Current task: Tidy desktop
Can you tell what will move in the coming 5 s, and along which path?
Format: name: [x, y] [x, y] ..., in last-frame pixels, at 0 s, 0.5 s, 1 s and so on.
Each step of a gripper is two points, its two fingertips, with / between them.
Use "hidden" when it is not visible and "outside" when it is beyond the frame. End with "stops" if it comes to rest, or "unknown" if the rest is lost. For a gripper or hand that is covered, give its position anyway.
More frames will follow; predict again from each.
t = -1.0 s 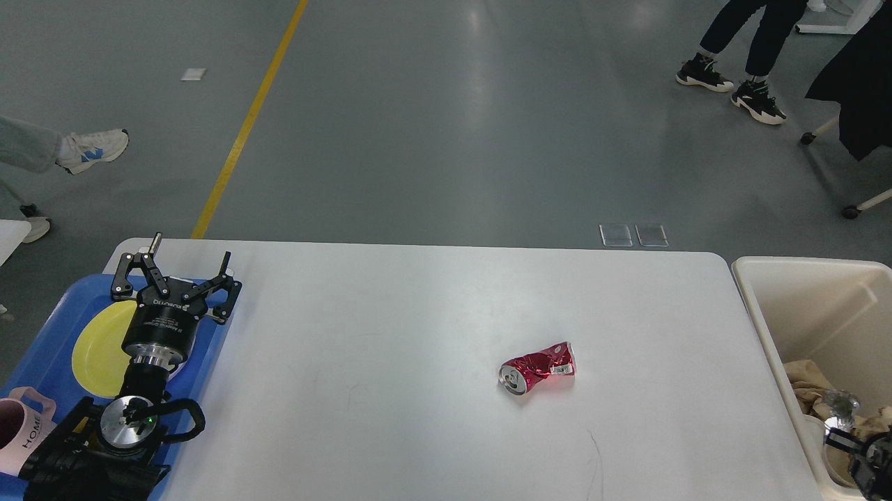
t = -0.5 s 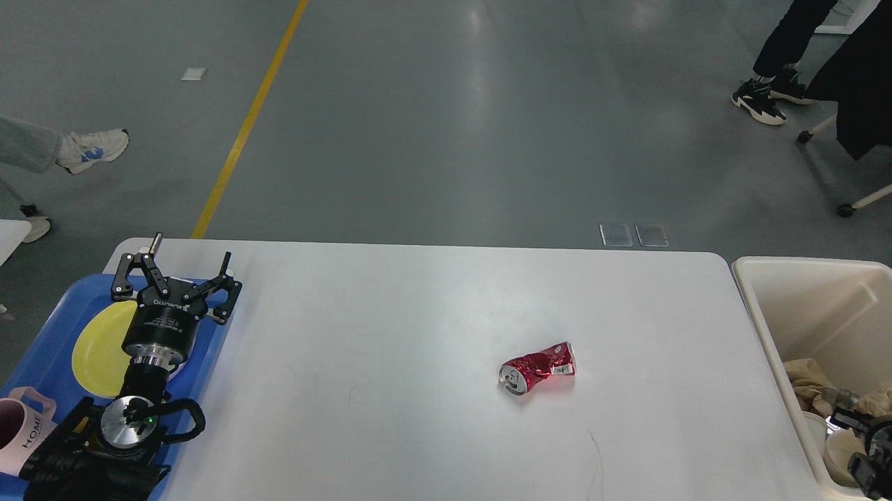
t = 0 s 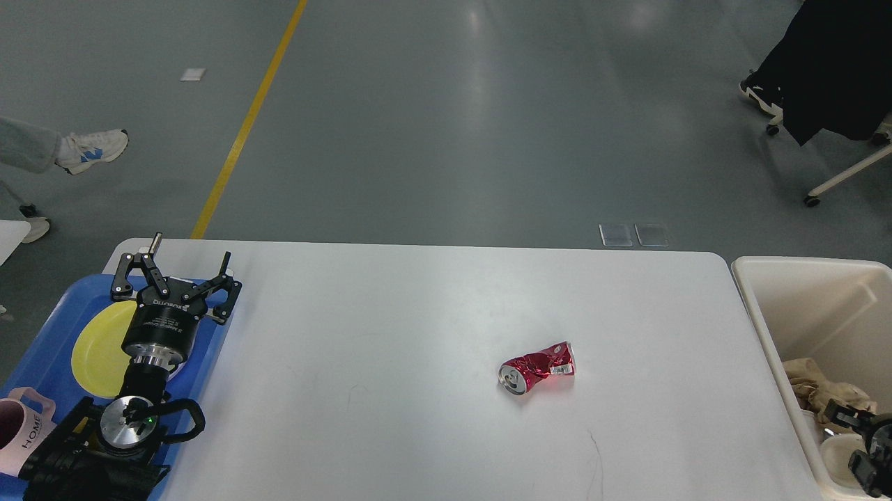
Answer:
robot's right gripper: [852, 410]/outside [863, 354]/outside [765, 283]/[851, 273] [694, 304]/[783, 286] [610, 289]/[690, 304] [538, 286]/[585, 332] [532, 335]/[565, 381] [530, 344]/[559, 389] [539, 357]/[544, 363] [540, 359]/[540, 359] [537, 352]/[537, 352]

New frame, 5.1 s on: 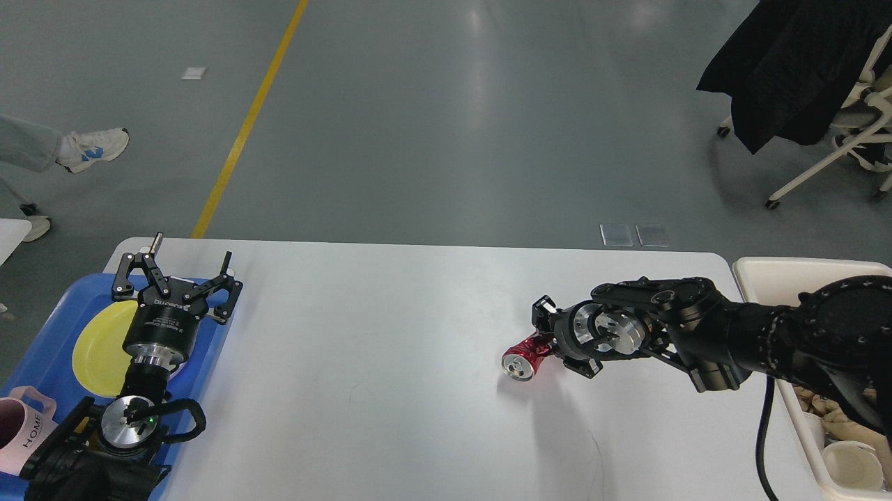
crushed red soda can: [534, 354] [608, 340] [734, 356] [847, 352] hidden hidden [851, 440] [858, 433] [856, 436] [851, 461] [845, 469]
robot's right gripper: [541, 344]/[541, 344] [613, 321]/[613, 321] [729, 332]/[729, 332] [816, 332]/[816, 332] outside [880, 432]/[880, 432] [858, 440]/[858, 440] [842, 417]/outside [854, 407]/outside outside [789, 173]/[776, 228]

